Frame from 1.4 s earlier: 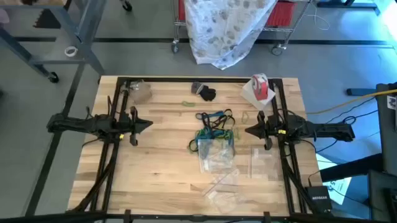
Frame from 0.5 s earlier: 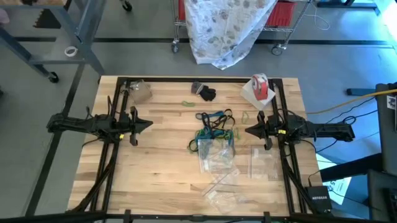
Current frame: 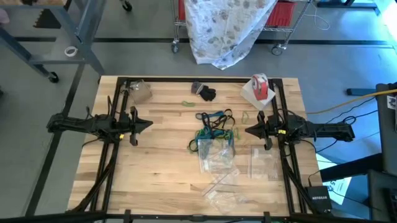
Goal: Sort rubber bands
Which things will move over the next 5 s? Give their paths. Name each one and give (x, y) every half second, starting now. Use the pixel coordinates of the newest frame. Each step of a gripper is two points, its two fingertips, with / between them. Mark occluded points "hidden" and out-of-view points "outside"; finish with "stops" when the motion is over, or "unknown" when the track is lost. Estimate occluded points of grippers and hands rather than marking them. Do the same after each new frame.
robot's left gripper: (154, 124)/(154, 124) (154, 124)/(154, 124) (154, 124)/(154, 124) (148, 117)/(148, 117) (178, 133)/(178, 133) (196, 148)/(196, 148) (199, 149)/(202, 151) stops
robot's right gripper: (245, 131)/(245, 130) (245, 131)/(245, 130) (245, 131)/(245, 130) (245, 131)/(245, 130) (245, 130)/(245, 130) (244, 128)/(244, 128) (237, 136)/(237, 132) (228, 142)/(227, 138) (224, 151)/(223, 147) stops

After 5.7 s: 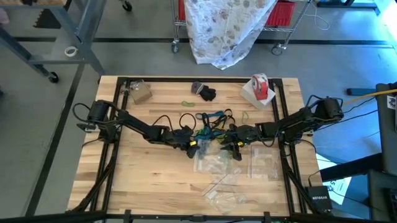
robot's left gripper: (198, 146)/(200, 148) (202, 149)/(202, 149) (205, 146)/(205, 146) (209, 143)/(209, 143) (209, 142)/(209, 143) (207, 134)/(208, 138) (210, 134)/(210, 138) (208, 136)/(208, 137) (203, 139)/(204, 140) (205, 140)/(205, 140) (207, 139)/(207, 140)
robot's right gripper: (221, 148)/(220, 144) (221, 148)/(220, 144) (221, 144)/(220, 140) (214, 142)/(214, 138) (211, 139)/(211, 139) (211, 137)/(211, 137) (211, 137)/(211, 137) (211, 136)/(211, 136) (210, 135)/(210, 135) (211, 138)/(211, 137) (208, 141)/(208, 137)

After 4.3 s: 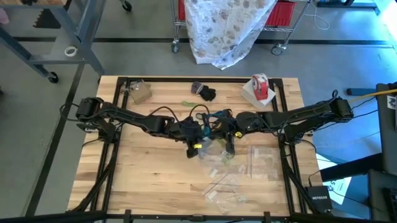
clear plastic zip bag: (213, 149) (213, 149) (212, 148) (212, 146) (212, 144) (213, 140) stops
robot's left gripper: (204, 140)/(204, 141) (206, 139)/(206, 140) (207, 139)/(207, 140) (206, 138)/(206, 139) (202, 140)/(202, 141) (197, 143)/(197, 144) (197, 143)/(197, 144) (204, 125)/(205, 131) (207, 130)/(207, 136) stops
robot's right gripper: (210, 134)/(210, 134) (209, 141)/(209, 137) (207, 138)/(207, 136) (207, 132)/(207, 132) (210, 127)/(210, 127) (216, 124)/(216, 124) (217, 124)/(217, 124) (216, 129)/(216, 129) stops

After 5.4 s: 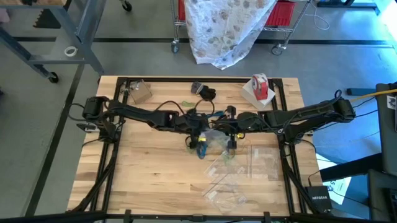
clear plastic zip bag: (215, 139) (209, 131) (206, 130) (205, 129) (205, 128) (204, 125) (195, 121) (189, 122) (190, 124) (190, 123) (186, 124)
robot's left gripper: (205, 129)/(205, 130) (201, 127)/(201, 127) (200, 129)/(200, 129) (201, 129)/(201, 129) (200, 124)/(200, 124) (197, 115)/(197, 115) (187, 112)/(187, 112) (179, 123)/(179, 123) (188, 127)/(188, 127) (187, 125)/(187, 125) (179, 134)/(179, 134)
robot's right gripper: (214, 129)/(214, 128) (210, 132)/(209, 127) (203, 129)/(201, 125) (203, 128)/(201, 124) (205, 131)/(205, 130) (204, 134)/(204, 134) (196, 132)/(196, 132) (187, 140)/(187, 140) (187, 140)/(187, 140) (188, 142)/(188, 142) (183, 143)/(183, 143)

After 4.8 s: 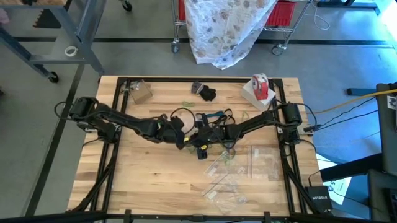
clear plastic zip bag: (188, 123) (184, 124) (181, 125) stops
black rubber band: hidden hidden (190, 142) (192, 139) (193, 136) (195, 135) (196, 132) (197, 130) (197, 129) (197, 128) (198, 126)
robot's right gripper: (187, 142)/(187, 142) (180, 146)/(180, 146) (183, 142)/(183, 142) (192, 143)/(191, 138) (208, 139)/(207, 135) (207, 137)/(206, 132) (207, 135)/(207, 131) (209, 129)/(209, 129) (207, 135)/(208, 129) (205, 136)/(207, 131) (207, 130)/(207, 130)

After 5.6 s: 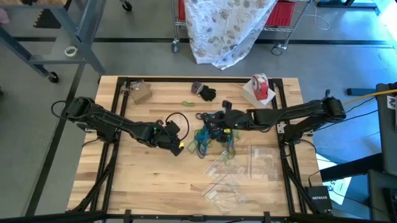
clear plastic zip bag: (179, 125) (179, 125) (179, 125) (180, 125) (185, 125) (195, 127) stops
black rubber band: (204, 121) (204, 122) (203, 123) (203, 123) (202, 123) (198, 124) (196, 127) (195, 127) (195, 125) (195, 121) (192, 118)
robot's left gripper: (177, 136)/(177, 136) (180, 136)/(180, 136) (180, 136)/(180, 136) (180, 136)/(180, 136) (184, 136)/(184, 136) (193, 134)/(193, 134) (195, 133)/(195, 133) (194, 132)/(194, 132) stops
robot's right gripper: (209, 121)/(209, 121) (208, 119)/(208, 119) (206, 116)/(206, 116) (206, 116)/(206, 116) (202, 117)/(202, 117) (197, 115)/(197, 115) (192, 117)/(192, 117) (192, 118)/(192, 118) (193, 109)/(193, 109) stops

